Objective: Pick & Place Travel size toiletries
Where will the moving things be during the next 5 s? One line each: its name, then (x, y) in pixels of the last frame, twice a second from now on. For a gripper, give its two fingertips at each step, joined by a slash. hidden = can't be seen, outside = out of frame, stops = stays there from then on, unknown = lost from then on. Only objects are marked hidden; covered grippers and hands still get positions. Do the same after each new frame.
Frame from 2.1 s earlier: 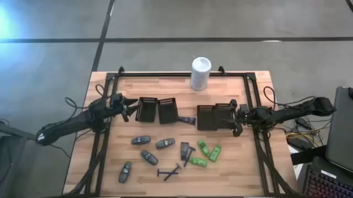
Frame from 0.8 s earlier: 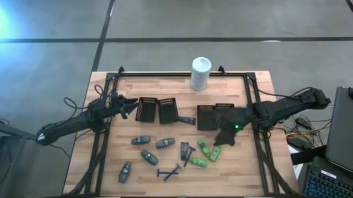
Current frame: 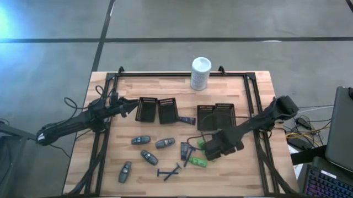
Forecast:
small green bottle: (215, 153) (215, 153) (215, 153) hidden (227, 116) (225, 115) (223, 114) (223, 114) (223, 114) hidden hidden
robot's right gripper: (221, 156)/(227, 155) (214, 152)/(224, 155) (212, 154)/(220, 156) (221, 137)/(224, 138) (224, 116)/(229, 117) (215, 120)/(224, 119) (202, 149)/(212, 146) (205, 148)/(209, 147) (221, 120)/(225, 120) (206, 131)/(215, 126) (204, 168)/(206, 157)

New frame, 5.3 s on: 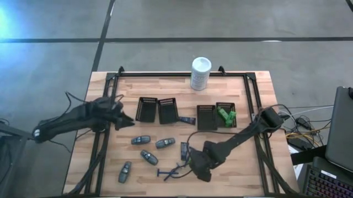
small gray bottle: (141, 140) (141, 140) hidden hidden (148, 111) (152, 108) stops
small gray bottle: (125, 172) (125, 172) (125, 172) (125, 172) (125, 172) (125, 172) (125, 172) (124, 171) (129, 157) (138, 134) (146, 111)
robot's left gripper: (133, 121)/(135, 124) (137, 133)/(137, 141) (144, 136)/(144, 148) (144, 138)/(146, 145) (148, 102)/(155, 104) (139, 128)/(143, 137) (122, 170)/(132, 176) (123, 172)/(131, 178) (142, 142)/(148, 144) (148, 101)/(153, 102) (152, 108)/(159, 113)
robot's right gripper: (202, 170)/(205, 157) (212, 165)/(214, 151) (217, 159)/(219, 146) (218, 157)/(221, 146) (216, 156)/(219, 146) (217, 154)/(219, 145) (219, 153)/(221, 142) (222, 156)/(224, 144) stops

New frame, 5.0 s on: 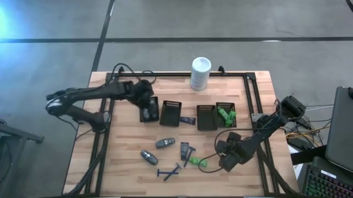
small gray bottle: (149, 157) (149, 157) hidden (154, 150) hidden hidden (153, 131) hidden hidden (153, 112) hidden
small gray bottle: (165, 143) (165, 143) (165, 143) (165, 143) (165, 143) (165, 142) (165, 143) (165, 143) (165, 143) (164, 141) (159, 129)
robot's left gripper: (152, 108)/(159, 113) (151, 155)/(144, 166) (155, 156)/(150, 167) (154, 148)/(154, 151) (153, 147)/(153, 153) (154, 144)/(152, 157) (152, 137)/(155, 143) (151, 104)/(159, 104) (163, 129)/(163, 140) (165, 138)/(165, 149) (165, 139)/(166, 149)
robot's right gripper: (222, 154)/(225, 145) (224, 153)/(226, 144) (227, 154)/(229, 144) (228, 153)/(230, 142) (227, 151)/(230, 141) (228, 150)/(230, 142) (229, 148)/(231, 141) (229, 148)/(231, 139) (227, 150)/(230, 140) stops

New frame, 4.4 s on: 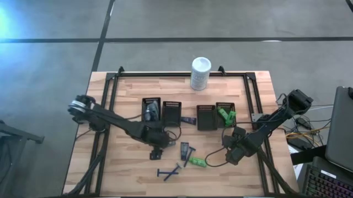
small green bottle: (198, 162) (198, 162) (198, 162) (198, 162) (198, 162) (198, 162) (198, 162) (198, 162) hidden hidden (228, 118)
small gray bottle: (165, 143) (160, 131) (155, 119) (152, 111) (152, 111) (150, 110) stops
robot's left gripper: (165, 139)/(165, 150) (164, 139)/(165, 150) (159, 125)/(164, 130) (146, 112)/(155, 114) (144, 109)/(155, 114) (156, 116)/(161, 128) (153, 119)/(154, 132) (147, 116)/(147, 129) (142, 115)/(142, 128) (146, 113)/(147, 125) (148, 123)/(147, 135)
robot's right gripper: (227, 151)/(231, 140) (228, 151)/(231, 140) (228, 150)/(230, 140) (227, 148)/(230, 139) (226, 148)/(229, 139) (216, 150)/(217, 140) (206, 168)/(205, 157) (200, 171)/(201, 160) (196, 164)/(197, 158) (220, 132)/(223, 131) (225, 113)/(230, 113)

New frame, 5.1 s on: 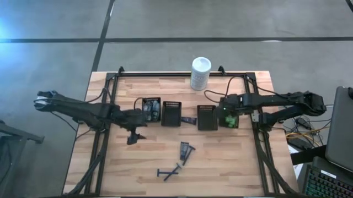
blue razor: (167, 173) (167, 173) (167, 173) (167, 173) (173, 132) (173, 126) (172, 120) (172, 116) stops
robot's left gripper: (148, 126)/(147, 138) (157, 152)/(151, 165) (168, 170)/(166, 182) (167, 170)/(166, 174) (171, 135)/(172, 136) (170, 111)/(172, 112) (169, 114)/(175, 118) (166, 144)/(171, 151) (170, 162)/(174, 171) (177, 165)/(181, 174) (174, 166)/(175, 169)
robot's right gripper: (225, 114)/(230, 113) (219, 115)/(228, 110) (221, 117)/(229, 109) (222, 116)/(229, 109) (224, 112)/(230, 108) (224, 111)/(231, 108) (219, 117)/(226, 110) (220, 118)/(227, 110) (221, 118)/(228, 110) (222, 118)/(229, 109) (223, 115)/(229, 104)

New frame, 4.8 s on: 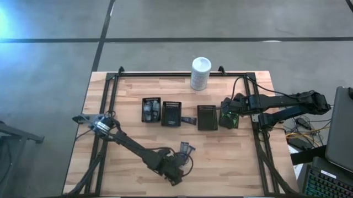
dark blue tube: (188, 120) (188, 120) (188, 120) (188, 120) (188, 120) (188, 120) (188, 120) (188, 120) (191, 118) (198, 114) (205, 111)
robot's left gripper: (175, 165)/(178, 171) (171, 163)/(172, 164) (175, 111)/(176, 112) (171, 109)/(173, 109) (180, 113)/(183, 116) (191, 111)/(192, 121) (189, 114)/(188, 124) (185, 114)/(184, 122) (185, 116)/(184, 120) (191, 108)/(191, 112) (198, 105)/(198, 110)
robot's right gripper: (223, 117)/(229, 107) (224, 112)/(229, 103) (223, 107)/(229, 100) (224, 107)/(229, 101) (216, 108)/(220, 100) (225, 113)/(230, 104) (226, 112)/(233, 102) (229, 110)/(236, 102) (230, 108)/(236, 100) (232, 104)/(239, 98) (229, 109)/(234, 103)

